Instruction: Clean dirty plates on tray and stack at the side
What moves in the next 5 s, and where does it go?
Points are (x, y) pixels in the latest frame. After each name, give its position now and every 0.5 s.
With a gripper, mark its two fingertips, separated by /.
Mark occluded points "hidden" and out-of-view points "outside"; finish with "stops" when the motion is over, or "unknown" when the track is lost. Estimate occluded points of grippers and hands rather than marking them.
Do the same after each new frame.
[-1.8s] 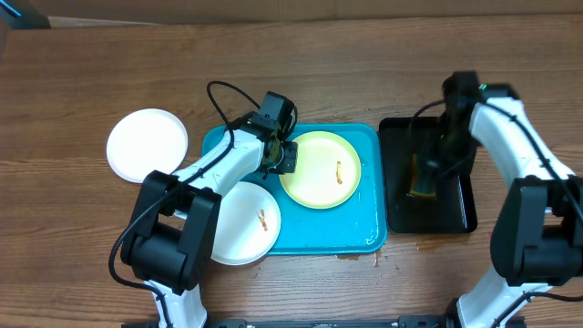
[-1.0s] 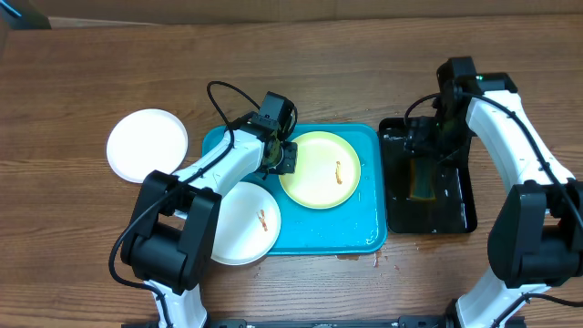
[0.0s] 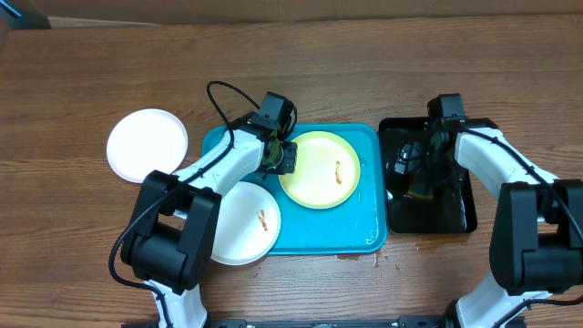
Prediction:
green and yellow sponge: (421, 180) (421, 178) (423, 182) (424, 194) (424, 191) (424, 189) (424, 188) (424, 188) (422, 186) (422, 184) (433, 175)
robot's right gripper: (402, 169)/(437, 180) (412, 161)/(423, 165) (409, 170)/(428, 176) (408, 195)/(439, 204) (410, 186)/(438, 194) (412, 181)/(436, 188) (411, 177)/(434, 184) (413, 181)/(433, 185) (420, 177)/(428, 179) (419, 177)/(428, 179) (432, 168)/(432, 168)

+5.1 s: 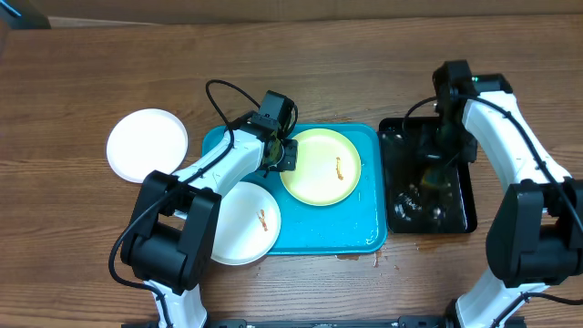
green and yellow sponge: (436, 173) (436, 172) (443, 171) (418, 154) (365, 155) (340, 158) (333, 164) (326, 169) (367, 153) (426, 163) (425, 171)
robot's right gripper: (439, 164)/(439, 164) (439, 163)/(440, 163) (446, 163)/(446, 163) (421, 143)/(421, 143) (345, 136)/(345, 136) (348, 152)/(348, 152) (346, 167)/(347, 167) (321, 169)/(321, 169) (370, 143)/(370, 143) (427, 159)/(427, 159) (415, 164)/(440, 169)

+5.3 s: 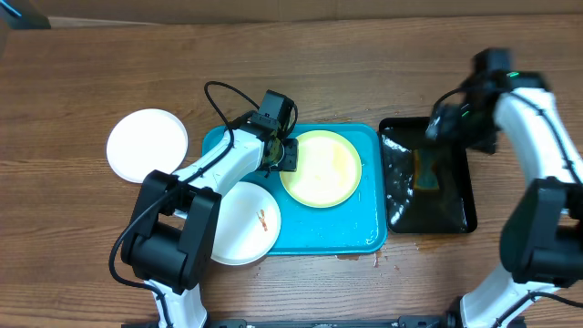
yellow plate: (321, 169) (319, 169) (329, 137) (368, 127) (413, 137) (426, 135) (422, 135) (321, 110) (260, 116) (209, 129) (159, 143)
robot's left gripper: (274, 160)/(293, 160) (282, 163)/(282, 163) (273, 124)/(273, 124) (330, 106)/(330, 107) (394, 130)/(394, 130) (404, 127)/(404, 127) (390, 129)/(390, 129) (286, 102)/(287, 102) (121, 128)/(121, 128) (84, 163)/(84, 163) (103, 176)/(127, 142)
robot's right gripper: (433, 131)/(473, 145) (488, 126)/(527, 150) stops

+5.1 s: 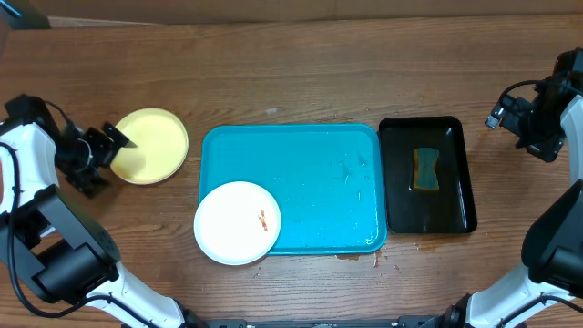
white plate: (237, 223) (237, 223) (237, 223) (237, 223) (238, 222) (247, 214) (257, 198) (261, 192) (272, 188) (283, 184) (290, 182)
robot's left gripper: (115, 182)/(138, 146) (176, 192)/(201, 170) (191, 228)/(227, 214) (181, 247)/(215, 232) (196, 263)/(218, 250) (219, 245)/(228, 239) (237, 219)/(254, 209) (210, 196)/(228, 190) (225, 198)/(244, 193) (242, 180)/(262, 176) (242, 177)/(253, 176)

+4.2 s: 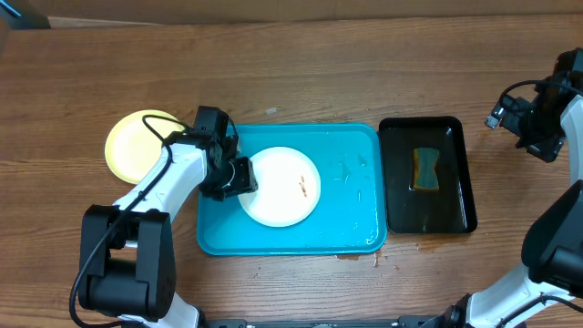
white plate: (279, 186) (286, 183) (293, 181) (298, 179) (298, 179) (298, 179) (298, 179) (298, 179) (298, 179) (298, 179) (299, 173)
robot's left gripper: (239, 190)/(257, 186) (236, 178)/(255, 174) (250, 182)/(260, 180) (259, 179)/(260, 179) (258, 179)/(261, 178) (258, 179)/(262, 178) (257, 179)/(263, 178) (256, 178)/(263, 177) (256, 178)/(264, 177) (254, 176)/(267, 174) (261, 171)/(261, 171)
robot's right gripper: (488, 125)/(527, 150) (488, 125)/(527, 150) (489, 121)/(528, 145) (454, 131)/(471, 150) (411, 170)/(440, 180) (422, 187)/(426, 188) (411, 162)/(431, 168) (408, 148)/(430, 155) (398, 155)/(437, 166) (418, 170)/(419, 170) (429, 169)/(429, 169)

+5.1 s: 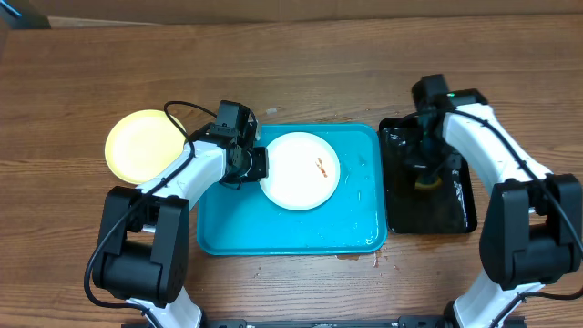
green and yellow sponge: (428, 174) (404, 165) (380, 155) (355, 146) (341, 157) (327, 168) (321, 174) (326, 174) (328, 174) stops
robot's right gripper: (428, 169)/(428, 169) (431, 167)/(431, 167) (430, 169)/(430, 169) (344, 138)/(344, 138) (322, 151)/(322, 151) (328, 160)/(328, 160) (326, 168)/(330, 167) (321, 169)/(327, 169) (320, 169)/(336, 168) (327, 165)/(344, 163) (324, 163)/(340, 161)

